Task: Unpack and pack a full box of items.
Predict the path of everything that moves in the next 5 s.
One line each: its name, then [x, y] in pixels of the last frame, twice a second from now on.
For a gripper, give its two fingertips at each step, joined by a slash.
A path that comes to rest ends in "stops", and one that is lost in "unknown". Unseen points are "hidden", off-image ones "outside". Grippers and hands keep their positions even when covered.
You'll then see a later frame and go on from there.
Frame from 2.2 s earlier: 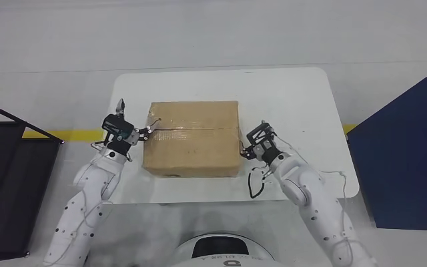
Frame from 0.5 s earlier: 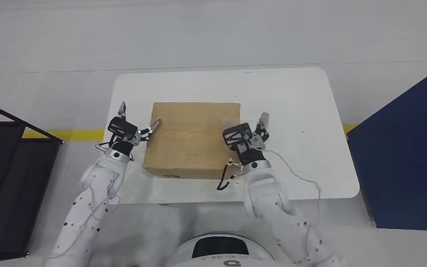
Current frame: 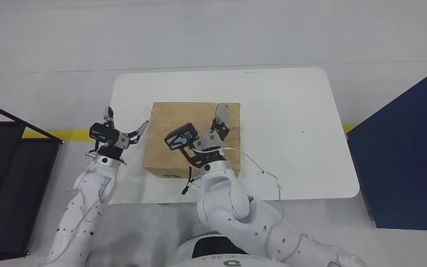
clear tape strip: [218, 130] [205, 133] [201, 135] [199, 136] [200, 137] [202, 136] [201, 137] [199, 138] stops
robot's left gripper: [106, 106]/[149, 123] [95, 110]/[139, 123] [89, 109]/[133, 122] [97, 103]/[143, 123] [125, 95]/[163, 119] [128, 96]/[164, 118] [127, 97]/[164, 119] [127, 98]/[164, 120] [125, 97]/[163, 118] [142, 93]/[181, 125] [173, 100]/[202, 135]
robot's right gripper: [183, 127]/[224, 106] [153, 108]/[207, 85] [161, 106]/[219, 84] [217, 114]/[247, 110] [223, 121]/[244, 116] [224, 121]/[243, 121] [229, 123]/[246, 130] [227, 121]/[239, 128] [216, 120]/[228, 129] [213, 120]/[226, 130] [218, 120]/[229, 130]

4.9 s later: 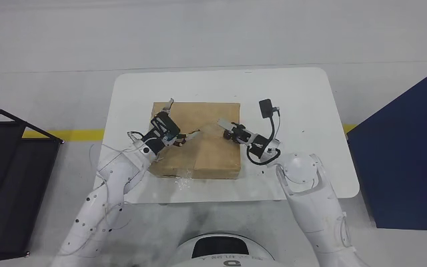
clear tape strip: [198, 139] [196, 131] [195, 118] [193, 122] [191, 126] stops
robot's left gripper: [169, 98]/[199, 132] [170, 101]/[198, 134] [128, 78]/[168, 104] [68, 92]/[121, 106] [86, 106]/[127, 119] [92, 101]/[138, 116] [122, 114]/[132, 122] [135, 117]/[132, 116] [146, 117]/[143, 114] [142, 117]/[142, 117] [141, 124]/[141, 124]
robot's right gripper: [217, 120]/[228, 130] [220, 119]/[231, 129] [220, 121]/[231, 130] [217, 119]/[228, 128] [210, 117]/[223, 126] stops

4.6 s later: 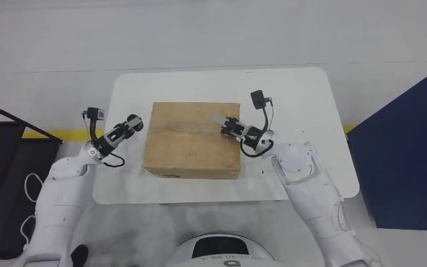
robot's left gripper: [141, 118]/[141, 118] [138, 123]/[138, 123] [134, 124]/[134, 124] [138, 126]/[138, 126] [142, 128]/[142, 127] stops
robot's right gripper: [209, 115]/[223, 124] [209, 115]/[223, 124] [209, 115]/[223, 124] [209, 115]/[223, 124] [212, 113]/[221, 122] [219, 114]/[223, 122] [224, 114]/[231, 129] [206, 116]/[218, 133] [196, 117]/[208, 133] [187, 111]/[199, 132] [188, 106]/[200, 131]

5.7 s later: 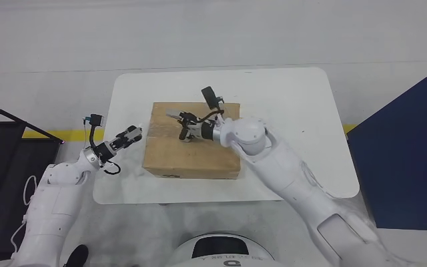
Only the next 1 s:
robot's left gripper: [139, 131]/[140, 130] [138, 131]/[139, 131] [107, 130]/[108, 131]
robot's right gripper: [165, 111]/[183, 134] [145, 109]/[166, 134] [126, 109]/[151, 134]

